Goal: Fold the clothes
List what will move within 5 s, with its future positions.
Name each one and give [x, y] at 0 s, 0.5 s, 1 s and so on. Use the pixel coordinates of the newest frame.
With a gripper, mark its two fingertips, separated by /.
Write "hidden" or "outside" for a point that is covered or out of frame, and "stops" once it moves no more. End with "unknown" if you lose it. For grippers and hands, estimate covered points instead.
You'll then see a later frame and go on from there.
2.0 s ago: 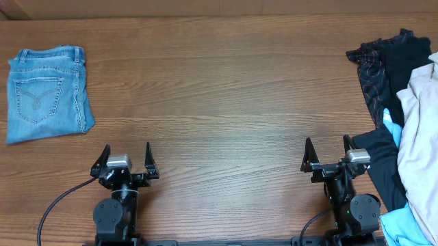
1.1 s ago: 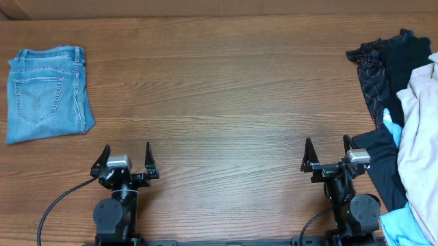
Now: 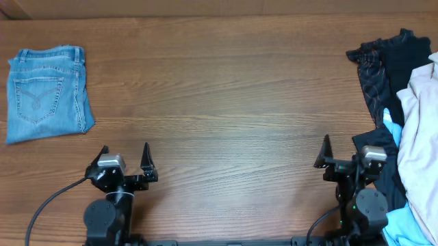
beige shorts: [422, 140] [422, 138] [423, 129] [423, 124] [424, 122] [379, 116] [332, 109] [320, 107] [320, 107] [319, 106] [288, 99]
black garment: [400, 118] [400, 118] [400, 118] [400, 118] [400, 118] [397, 120] [385, 125] [378, 127] stops
dark patterned garment: [376, 77] [376, 77] [376, 77] [376, 77] [376, 77] [370, 74] [348, 70] [337, 68] stops
light blue garment: [411, 188] [411, 188] [411, 188] [411, 188] [411, 188] [402, 183] [391, 174] [387, 171] stops
robot's left gripper: [109, 147]/[147, 144] [114, 132]/[151, 129] [120, 132]/[156, 130] [120, 132]/[156, 129] [120, 132]/[156, 129] [119, 127]/[156, 125] [119, 124]/[156, 121] [159, 125]/[189, 126] [243, 146]/[268, 142] [256, 161]/[269, 155] [209, 112]/[209, 112]
robot's right gripper: [326, 137]/[364, 141] [328, 95]/[367, 100] [389, 117]/[419, 137] [403, 132]/[414, 141] [405, 134]/[411, 139] [361, 81]/[362, 82] [246, 42]/[278, 42] [341, 81]/[375, 94] [351, 88]/[383, 104] stops

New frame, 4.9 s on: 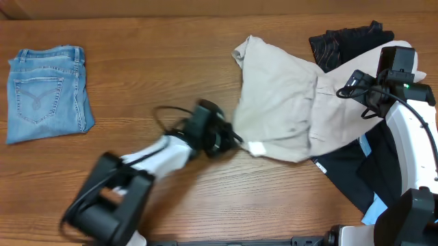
beige shorts: [313, 102] [188, 90] [185, 90] [185, 92] [185, 95] [183, 103] [180, 114] [181, 105] [188, 80] [197, 114] [203, 134]
robot's left gripper: [236, 136]/[236, 136] [118, 96]/[136, 73] [166, 75]/[196, 75] [171, 75]/[199, 72] [178, 92]/[179, 92] [138, 151]/[138, 151] [129, 157]/[129, 157] [125, 141]/[126, 141] [115, 85]/[115, 85] [140, 159]/[141, 159] [122, 155]/[156, 145]
robot's right gripper: [350, 88]/[383, 104] [350, 88]/[382, 104] [348, 87]/[379, 103] [348, 87]/[379, 103] [347, 87]/[379, 104] [316, 112]/[345, 128] [277, 150]/[299, 161] [287, 134]/[287, 134] [324, 78]/[324, 78] [319, 147]/[322, 148] [309, 120]/[326, 126]

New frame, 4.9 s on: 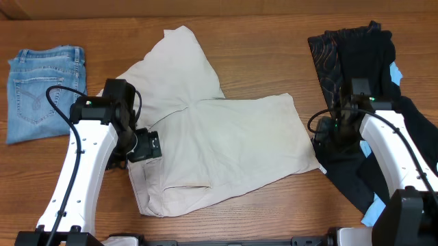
beige shorts: [203, 134] [203, 134] [203, 134] [199, 130] [194, 121] [175, 101] [175, 101] [176, 110] [177, 121] [181, 135] [181, 139]
robot's left gripper: [121, 166]/[156, 156] [119, 133]/[150, 120] [103, 116]/[129, 96] [108, 115]/[126, 99] [115, 80]/[115, 80] [103, 95]/[131, 79] [116, 151]/[147, 138] [122, 162]/[153, 149] [121, 181]/[151, 166] [149, 134]/[174, 125] [162, 164]/[187, 157]
robot's right gripper: [314, 141]/[332, 147] [268, 96]/[289, 93] [269, 102]/[291, 100] [271, 104]/[293, 102] [272, 107]/[295, 105] [271, 109]/[297, 108] [273, 127]/[299, 128] [269, 107]/[295, 106] [267, 89]/[292, 85] [267, 92]/[291, 88] [267, 93]/[291, 88]

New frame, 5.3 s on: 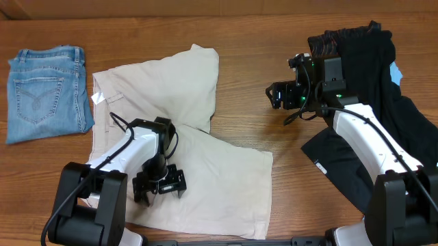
beige shorts: [179, 152] [179, 152] [179, 152] [179, 152] [184, 152] [185, 154] [186, 154] [186, 154] [186, 154] [186, 154] [193, 150]
robot's left gripper: [149, 206]/[179, 198] [143, 169]/[176, 161] [139, 142]/[173, 133] [139, 139]/[172, 129] [143, 132]/[173, 123] [133, 135]/[162, 124] [133, 137]/[162, 126] stops
robot's right gripper: [267, 93]/[291, 88] [241, 106]/[260, 101] [204, 118]/[219, 113] [206, 110]/[206, 109] [217, 109]/[217, 109] [170, 126]/[172, 124] [235, 82]/[255, 77] [239, 111]/[256, 101] [213, 111]/[230, 101] [217, 97]/[221, 95] [243, 78]/[243, 78]

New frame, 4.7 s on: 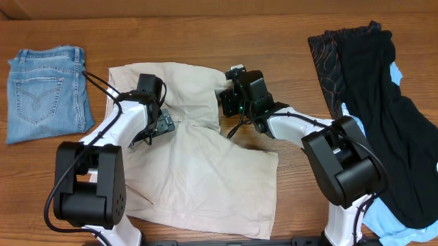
beige shorts: [186, 154] [200, 146] [203, 145] [203, 145] [204, 145] [206, 144] [207, 144] [207, 144] [207, 144] [218, 141] [221, 141]
robot's right gripper: [222, 95]/[222, 95] [254, 62]/[267, 55] [261, 100]/[282, 93] [253, 111]/[271, 99] [257, 105]/[257, 105] [270, 84]/[285, 76] [262, 108]/[282, 98] [270, 103]/[291, 93] [263, 95]/[266, 94] [291, 93]/[294, 92] [292, 111]/[307, 107]

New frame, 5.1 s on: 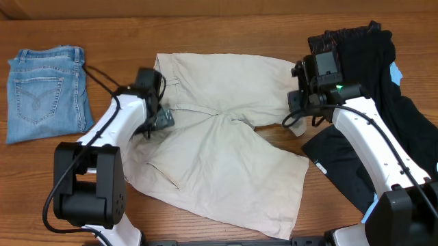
beige shorts: [222, 141] [222, 141] [216, 136] [207, 129] [201, 126] [195, 122] [198, 118] [199, 116] [201, 121] [198, 118] [195, 115]
robot's left gripper: [132, 132]/[163, 122] [168, 68]/[172, 68] [180, 86]/[186, 85] [127, 90]/[135, 85] [132, 91]/[142, 84] [132, 91]/[142, 84] [134, 91]/[145, 85] [132, 93]/[152, 84] [136, 132]/[163, 119] [133, 142]/[162, 130] [140, 147]/[169, 138]
robot's right gripper: [291, 105]/[306, 102] [285, 95]/[302, 98] [286, 93]/[303, 96] [271, 81]/[292, 82] [251, 91]/[268, 84] [261, 81]/[262, 81] [281, 46]/[286, 44] [298, 90]/[310, 86] [287, 132]/[309, 132] [288, 141]/[308, 142] [288, 154]/[307, 155]

